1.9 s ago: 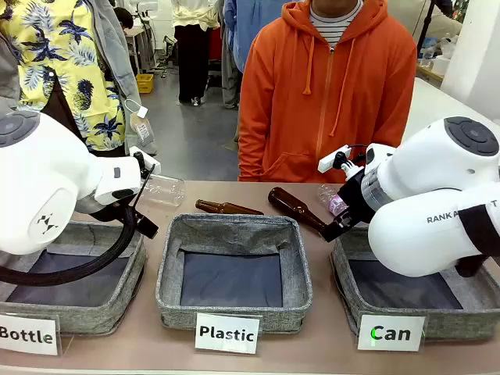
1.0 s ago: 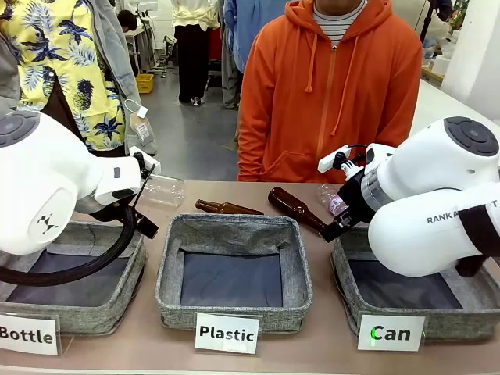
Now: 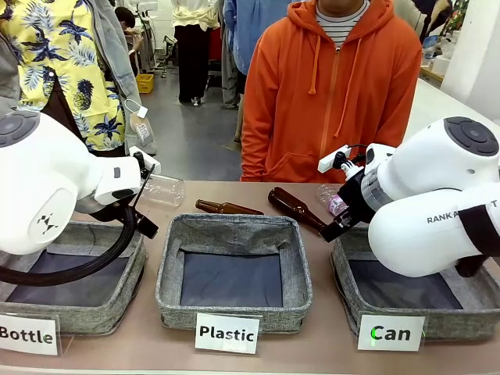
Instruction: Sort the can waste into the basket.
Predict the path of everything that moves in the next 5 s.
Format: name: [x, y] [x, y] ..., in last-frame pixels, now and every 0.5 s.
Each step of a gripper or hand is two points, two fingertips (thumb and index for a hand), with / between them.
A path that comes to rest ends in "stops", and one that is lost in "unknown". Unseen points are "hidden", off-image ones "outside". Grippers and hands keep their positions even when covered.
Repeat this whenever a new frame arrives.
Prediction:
brown glass bottle: [230, 211] [230, 211] [230, 211] [230, 211] [230, 211] [230, 211] [230, 211] [226, 195] [215, 156] [131, 160] [95, 248]
left gripper: [153, 234]/[130, 223] [154, 232]/[130, 221] [136, 191]/[102, 196] outside outside outside outside outside outside [11, 162]/[0, 166] [8, 148]/[0, 153]
right gripper: [324, 237]/[348, 227] [324, 235]/[348, 226] [355, 187]/[387, 191] outside outside outside outside outside outside outside outside
human hand: outside outside outside outside outside [252, 187]/[230, 200] [243, 198]/[231, 209] [231, 188]/[226, 200] [217, 146]/[210, 162] [153, 163]/[109, 172] [118, 248]/[80, 243]

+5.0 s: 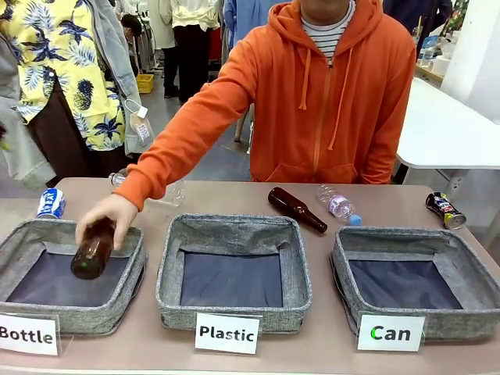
brown glass bottle: [95, 248] [88, 272] [79, 280] [75, 279] [78, 279] [81, 279] [85, 280] [88, 280] [91, 280] stops
blue and white can: [51, 205] [51, 205] [51, 205] [51, 205] [51, 205] [51, 205] [50, 205] [49, 204] [47, 204] [38, 192] [22, 171]
left gripper: [8, 148]/[0, 153] outside outside outside [40, 170]/[5, 176] [58, 180]/[20, 188] [66, 189]/[29, 196] [64, 195]/[31, 200] [63, 201]/[32, 203] outside outside
human hand: [118, 248]/[80, 243] [107, 259]/[70, 254] [127, 217]/[104, 221] [214, 146]/[207, 155] [270, 146]/[268, 154] outside outside outside [272, 146]/[268, 154] [250, 152]/[244, 161] [213, 162]/[205, 173]

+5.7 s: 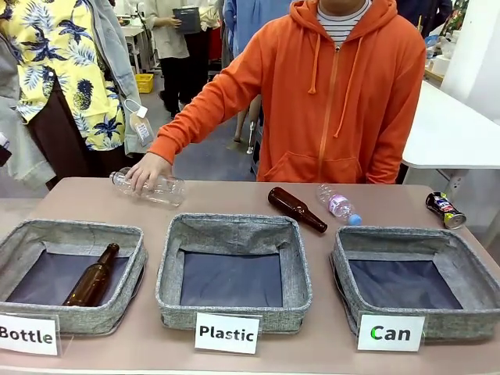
large clear plastic bottle: [148, 187] [173, 165] [206, 181] [234, 244] [236, 290] [228, 288] stops
blue and white can: [0, 143] [15, 136] [68, 134] hidden hidden [15, 141] [122, 159] [325, 192] [426, 252] stops
left gripper: outside [27, 135]/[21, 162] [78, 117]/[87, 146] outside outside outside [139, 137]/[147, 172] [339, 173]/[347, 209] [437, 238]/[448, 275] [438, 235]/[448, 269] [439, 231]/[447, 264]
human hand: [162, 175]/[150, 190] [190, 156]/[176, 165] [234, 183]/[220, 181] [260, 242]/[236, 252] [264, 239]/[242, 247] [281, 155]/[274, 165] [284, 141]/[280, 148] outside outside outside outside

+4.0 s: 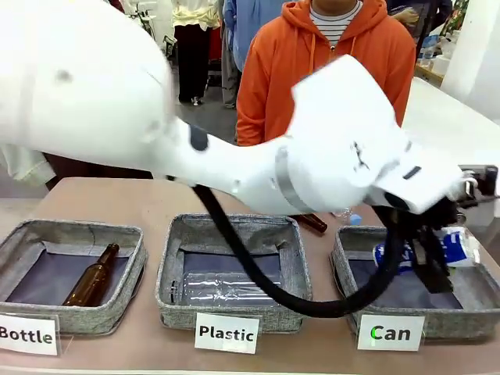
small plastic bottle with blue cap: [338, 205] hidden hidden [338, 205] [338, 205] [339, 205] [336, 190] [314, 163] [275, 194] [250, 229] [233, 251]
blue and white can: [426, 252] [429, 248] [428, 251] [417, 281] [428, 288] stops
left gripper: [437, 238]/[448, 275] [438, 235]/[448, 269] [439, 231]/[447, 264] [435, 213]/[439, 251] [396, 156]/[401, 191] [232, 101]/[229, 130] [75, 123]/[67, 147] [9, 148]/[27, 186] stops
right gripper: outside outside outside outside outside outside [465, 165]/[462, 206] [446, 162]/[441, 205] [446, 162]/[441, 205] [459, 165]/[456, 208] [480, 171]/[482, 212]
human hand: outside outside outside outside [350, 192]/[341, 204] [354, 206]/[341, 216] [349, 189]/[338, 202] [321, 155]/[316, 175] [288, 189]/[275, 206] [281, 198]/[266, 210] [288, 164]/[278, 174]

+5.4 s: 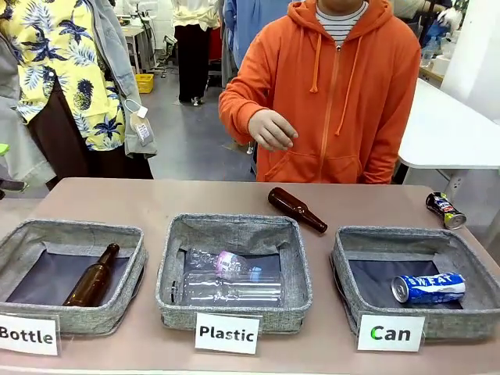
dark brown glass bottle: [296, 209] [296, 209] [296, 209] [296, 209] [296, 209] [296, 209] [296, 209] [296, 209] [296, 205] [284, 194] [222, 212]
dented black can: [445, 210] [445, 210] [445, 210] [445, 210] [445, 210] [445, 210] [445, 210] [445, 210] [446, 210] [448, 207] [459, 193]
right gripper: outside outside outside [472, 180]/[496, 187] [463, 186]/[486, 190] [449, 195]/[470, 195] [434, 204]/[454, 199] [432, 209]/[453, 202] [436, 213]/[453, 205] [440, 211]/[455, 202] [453, 197]/[466, 186]
human hand: [297, 135]/[291, 146] [288, 157]/[284, 161] outside outside outside outside [309, 191]/[300, 207] [304, 201]/[297, 217] [300, 196]/[297, 214] [291, 187]/[283, 202] [235, 207]/[215, 216]

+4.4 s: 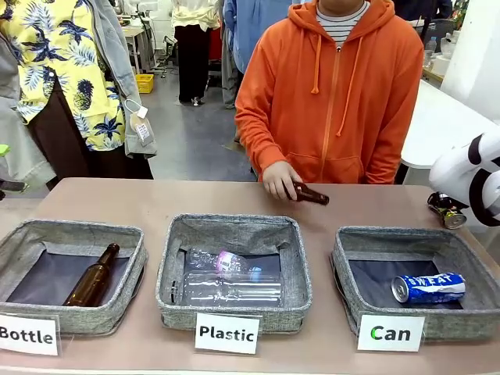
brown glass bottle: [92, 280] [92, 280] [92, 280] [92, 280] [69, 280] [46, 280] [41, 280] stops
dark brown glass bottle: [296, 191] [235, 208] [173, 226] [112, 243] [101, 258] [90, 272] [95, 275] [104, 274] stops
dented black can: [446, 210] [457, 196] [468, 181] [479, 167] [469, 196] [460, 225] [451, 262] [441, 301] stops
left gripper: [9, 148]/[28, 187] outside outside outside outside outside outside outside [11, 187]/[21, 228] stops
right gripper: [437, 214]/[453, 205] [450, 199]/[464, 190] [463, 185]/[474, 174] [476, 170]/[484, 158] [469, 199]/[473, 185] [462, 228]/[462, 213] [463, 233]/[457, 211] [466, 231]/[453, 203] [470, 219]/[461, 201] [458, 180]/[453, 200] [427, 158]/[424, 201]
human hand: [302, 183]/[296, 199] [246, 203]/[229, 213] [190, 223]/[162, 227] [134, 243]/[95, 241] [132, 235]/[101, 236] [130, 227]/[107, 231] [198, 194]/[186, 199] [284, 155]/[283, 162] outside outside outside

